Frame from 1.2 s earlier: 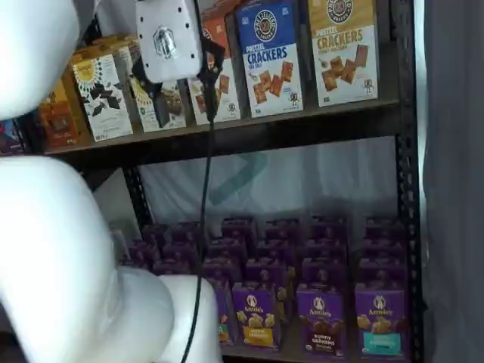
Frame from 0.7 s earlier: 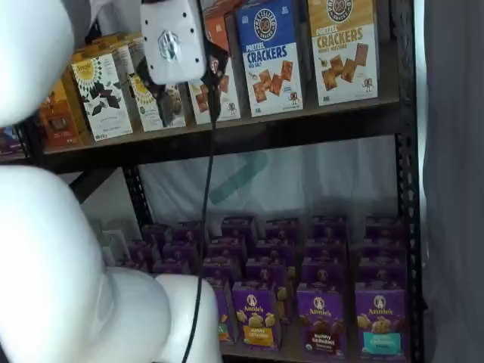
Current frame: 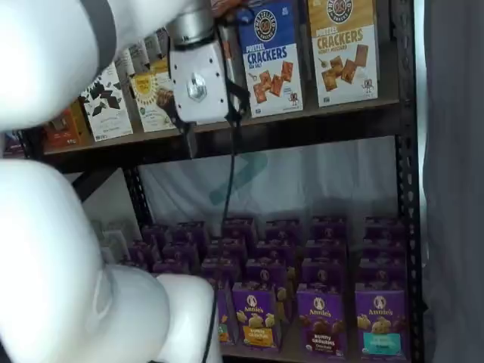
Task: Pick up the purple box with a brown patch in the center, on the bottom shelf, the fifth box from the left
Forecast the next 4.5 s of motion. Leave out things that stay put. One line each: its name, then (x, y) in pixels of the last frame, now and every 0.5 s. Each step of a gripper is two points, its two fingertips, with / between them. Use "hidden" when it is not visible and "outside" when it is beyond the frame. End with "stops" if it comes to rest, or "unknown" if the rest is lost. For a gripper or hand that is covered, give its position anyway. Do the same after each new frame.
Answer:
gripper: (195, 152)/(236, 148) (215, 189)/(253, 185) (228, 228)/(264, 224) (238, 265)/(273, 265) (244, 297)/(277, 300) (251, 311)/(283, 313) (254, 317)/(285, 319) (258, 313)/(289, 314) (265, 306)/(295, 307) (284, 298)/(313, 297)

